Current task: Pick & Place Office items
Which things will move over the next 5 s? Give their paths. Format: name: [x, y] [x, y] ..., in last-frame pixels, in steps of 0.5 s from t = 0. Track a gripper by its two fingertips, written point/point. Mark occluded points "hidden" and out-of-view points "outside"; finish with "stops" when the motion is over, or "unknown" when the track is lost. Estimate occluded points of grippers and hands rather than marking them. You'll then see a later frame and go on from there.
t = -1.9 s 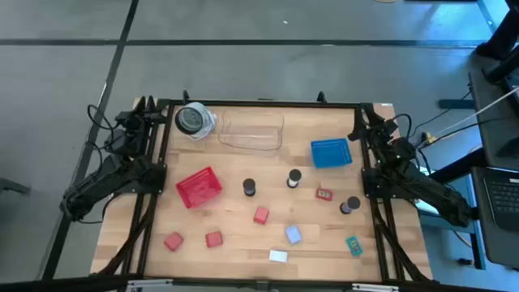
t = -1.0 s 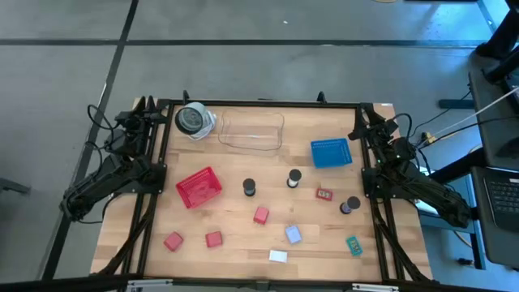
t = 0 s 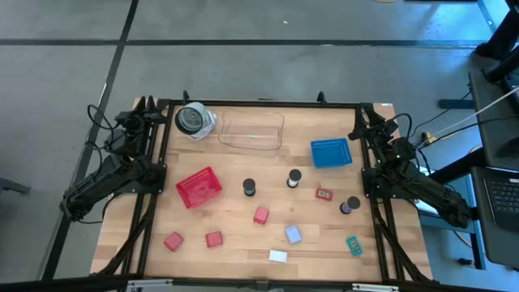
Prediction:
robot's left gripper: [145, 96]/[152, 96] [145, 96]/[152, 96] [145, 96]/[152, 96] [146, 96]/[152, 96] [169, 94]/[176, 98] [198, 101]/[204, 106] [194, 95]/[202, 102] [189, 93]/[199, 98] stops
robot's right gripper: [357, 109]/[366, 107] [357, 109]/[366, 107] [357, 109]/[366, 107] [357, 109]/[366, 107] [359, 107]/[368, 106] [352, 111]/[359, 108] [338, 120]/[345, 115] [321, 165]/[327, 156] [321, 186]/[326, 175] [323, 199]/[325, 185] [322, 201]/[323, 186]

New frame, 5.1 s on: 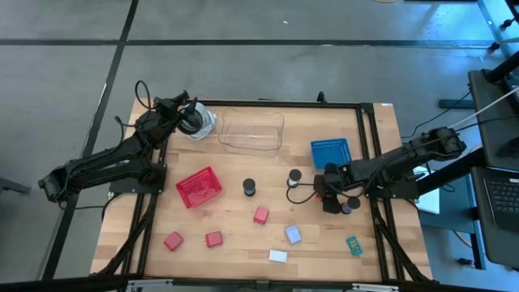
small red labelled box: [324, 195] [324, 194] [324, 190] hidden hidden hidden hidden [329, 154] stops
robot's left gripper: [188, 93]/[197, 98] [190, 94]/[199, 99] [190, 94]/[199, 99] [190, 94]/[199, 99] [190, 94]/[199, 99] [190, 94]/[199, 99] [190, 94]/[199, 99] [208, 103]/[214, 112] [232, 137]/[234, 151] [247, 162]/[247, 177] [255, 180]/[254, 194]
robot's right gripper: [322, 199]/[323, 185] [322, 196]/[323, 189] [320, 189]/[321, 182] [335, 149]/[340, 142] [327, 151]/[332, 145] [325, 157]/[330, 152] [323, 159]/[332, 149] [319, 149]/[329, 138] [319, 142]/[329, 130] stops

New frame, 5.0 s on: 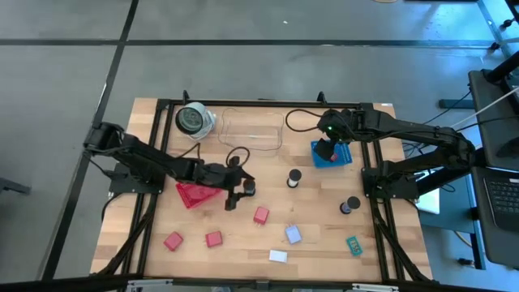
dark bottle with teal label: [249, 187] [249, 187] [249, 186] [249, 186] [250, 185] [248, 176] hidden [199, 178] [200, 180] [202, 183] hidden
robot's left gripper: [255, 180]/[254, 194] [252, 178]/[252, 193] [252, 176]/[252, 191] [251, 177]/[251, 191] [251, 177]/[251, 188] [240, 162]/[243, 173] [201, 168]/[207, 176] [194, 176]/[201, 184] [195, 175]/[202, 184] [198, 174]/[206, 184] [223, 161]/[228, 174]
robot's right gripper: [319, 142]/[328, 130] [319, 142]/[328, 130] [319, 142]/[328, 130] [319, 142]/[328, 130] [319, 142]/[328, 130] [319, 142]/[328, 130] [318, 141]/[327, 129] [317, 141]/[326, 128] [317, 141]/[326, 128] [315, 145]/[323, 132] [305, 171]/[306, 154]

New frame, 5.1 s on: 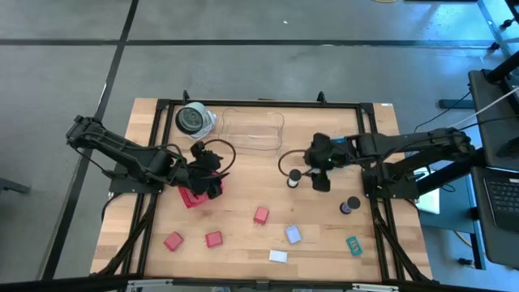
dark bottle with white label: [294, 178] [294, 178] [294, 178] [294, 178] [294, 178] [294, 178] [293, 178] [260, 183] [227, 187] [199, 191] [197, 190]
robot's left gripper: [224, 159]/[230, 173] [254, 161]/[258, 177] [291, 162]/[293, 177] [302, 169]/[302, 184] [301, 168]/[302, 182] [300, 171]/[301, 184] [299, 170]/[299, 181] [251, 162]/[254, 174] [214, 172]/[221, 182] [209, 180]/[214, 190] [206, 178]/[211, 188]
robot's right gripper: [303, 175]/[304, 158] [305, 180]/[307, 161] [319, 179]/[322, 160] [319, 179]/[322, 160] [319, 179]/[322, 160] [319, 179]/[322, 160] [319, 179]/[322, 160] [318, 176]/[322, 157] [315, 176]/[318, 157] stops

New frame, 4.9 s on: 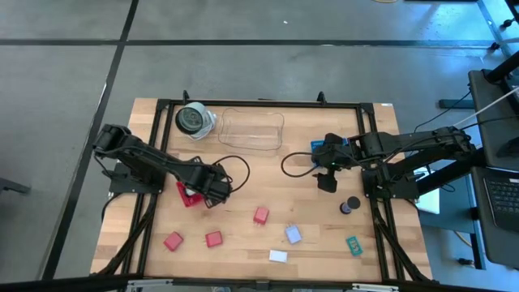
dark bottle with white label: [196, 190] [198, 191] [201, 191] [205, 190] stops
robot's left gripper: [206, 177]/[211, 187] [207, 178]/[213, 188] [207, 177]/[213, 187] [207, 177]/[213, 188] [219, 173]/[224, 184] [221, 160]/[228, 172] [225, 158]/[231, 170] [226, 159]/[232, 171] [226, 159]/[232, 171] [226, 158]/[232, 170] [232, 160]/[234, 173]
robot's right gripper: [313, 175]/[316, 157] [312, 175]/[315, 157] [312, 175]/[315, 157] [312, 175]/[315, 157] [312, 177]/[315, 158] [333, 194]/[344, 180] [342, 203]/[359, 189] [348, 210]/[363, 195] [345, 213]/[358, 198] [349, 211]/[356, 202] [326, 196]/[333, 187]

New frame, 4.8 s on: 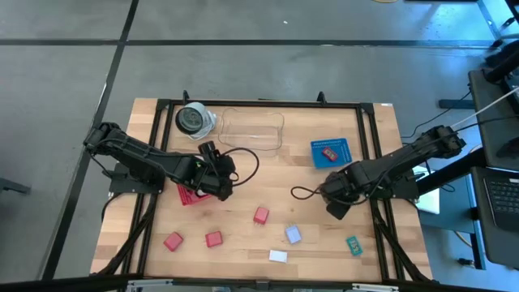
dark bottle with purple label: hidden [285, 164] [283, 171] [279, 168] [274, 158] [272, 154] [271, 152] [271, 151] [271, 151] [269, 151] [257, 158]
robot's left gripper: [227, 158]/[232, 170] [247, 167]/[248, 180] [261, 165]/[262, 181] [268, 160]/[269, 180] [271, 142]/[277, 162] [279, 138]/[285, 158] [274, 142]/[280, 162] [274, 141]/[279, 159] [274, 142]/[278, 155] [274, 141]/[279, 155] [249, 155]/[253, 167]
robot's right gripper: [341, 206]/[348, 197] [303, 175]/[310, 164] [293, 171]/[298, 159] [288, 166]/[293, 154] [282, 153]/[288, 142] [281, 151]/[286, 138] [280, 150]/[286, 137] [280, 150]/[286, 137] [280, 150]/[286, 137] [280, 151]/[286, 136] [300, 145]/[310, 125]

